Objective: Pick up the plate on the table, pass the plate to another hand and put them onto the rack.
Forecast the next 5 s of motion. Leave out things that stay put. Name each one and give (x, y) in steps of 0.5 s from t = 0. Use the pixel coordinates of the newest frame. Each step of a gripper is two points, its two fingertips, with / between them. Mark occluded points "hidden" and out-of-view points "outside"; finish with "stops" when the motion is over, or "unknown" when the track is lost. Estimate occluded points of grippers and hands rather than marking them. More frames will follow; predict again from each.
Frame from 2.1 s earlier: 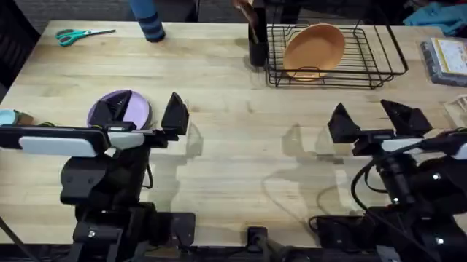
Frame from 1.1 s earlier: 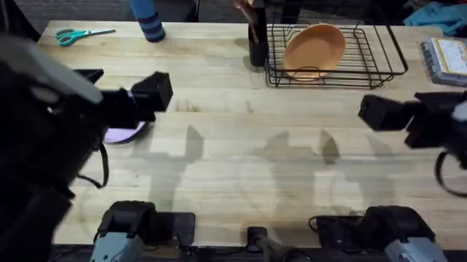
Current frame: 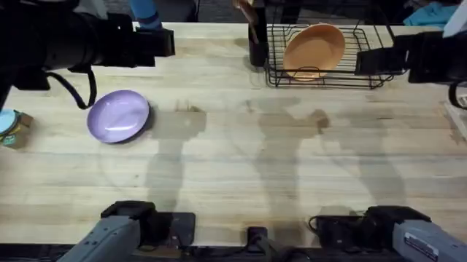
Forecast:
purple plate: (119, 116) (119, 116) (119, 116) (119, 116) (119, 116) (119, 116) (118, 116) (122, 102) (140, 72) (176, 55) (224, 51)
robot's left gripper: (110, 40)/(158, 42) (52, 54)/(102, 39) outside/(47, 62) (30, 117)/(70, 92) (53, 127)/(88, 105) (70, 137)/(101, 117) (80, 135)/(102, 120) (91, 112)/(92, 112) (100, 53)/(100, 53) (146, 41)/(146, 41) (192, 31)/(192, 31)

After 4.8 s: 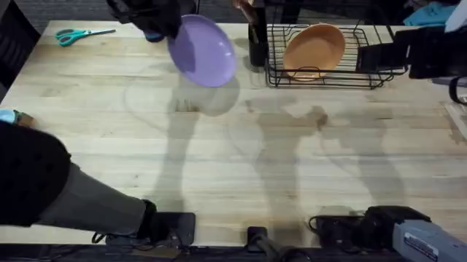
purple plate: (201, 50) (258, 52) (264, 50) (264, 50) (264, 50) (264, 50) (264, 51) (263, 52) (260, 58) (263, 53) (296, 35)
robot's left gripper: (171, 31)/(171, 31) (227, 28)/(228, 28) (232, 29)/(232, 29) (232, 29)/(232, 29) (232, 29)/(232, 29) (232, 30)/(232, 29) (232, 30)/(232, 29) (232, 30)/(232, 30) (213, 37)/(253, 21) stops
robot's right gripper: (363, 56)/(409, 53) (363, 56)/(409, 53) (365, 48)/(406, 61) (346, 38)/(370, 68) (338, 42)/(360, 72) (308, 44)/(328, 72) (284, 52)/(303, 74) (293, 63)/(293, 63) (293, 64)/(293, 64) (294, 60)/(294, 60) (327, 41)/(327, 41)

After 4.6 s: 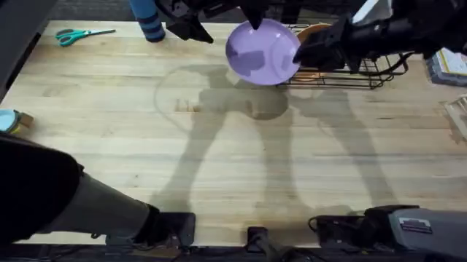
purple plate: (263, 52) (304, 31) hidden hidden hidden (326, 0) (324, 0) (318, 13) (312, 24) (308, 28) (313, 27)
robot's right gripper: (297, 56)/(297, 56) (339, 34)/(339, 34) outside outside outside outside outside outside outside (329, 10)/(329, 10) (336, 7)/(336, 7)

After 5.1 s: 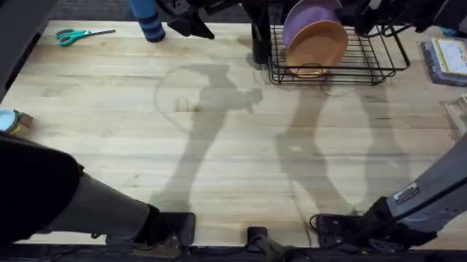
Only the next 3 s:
purple plate: (314, 26) (314, 25) (315, 31) (316, 36) stops
robot's right gripper: (337, 5)/(337, 5) (338, 4)/(338, 4) (338, 11)/(338, 11) (337, 11)/(337, 11) (335, 12)/(338, 7) (336, 12)/(339, 7) (345, 3)/outside

